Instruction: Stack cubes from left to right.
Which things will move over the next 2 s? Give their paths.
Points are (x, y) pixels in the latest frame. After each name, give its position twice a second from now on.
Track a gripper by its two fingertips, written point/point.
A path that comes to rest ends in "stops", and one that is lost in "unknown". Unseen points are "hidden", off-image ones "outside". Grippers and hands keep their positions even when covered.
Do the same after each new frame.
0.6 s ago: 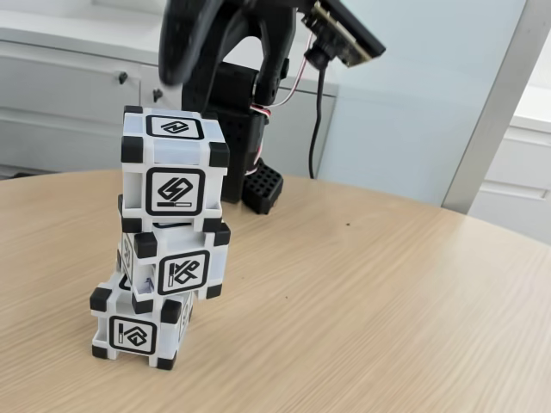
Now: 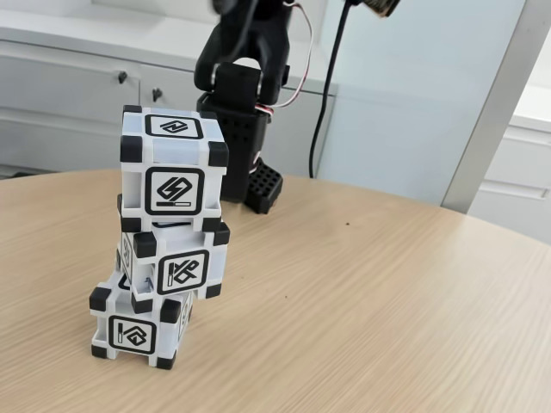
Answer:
black robot gripper: (228, 59)/(221, 12) (296, 66)/(309, 29) (330, 69)/(353, 37) (353, 77)/(383, 52) (343, 169)/(372, 163)

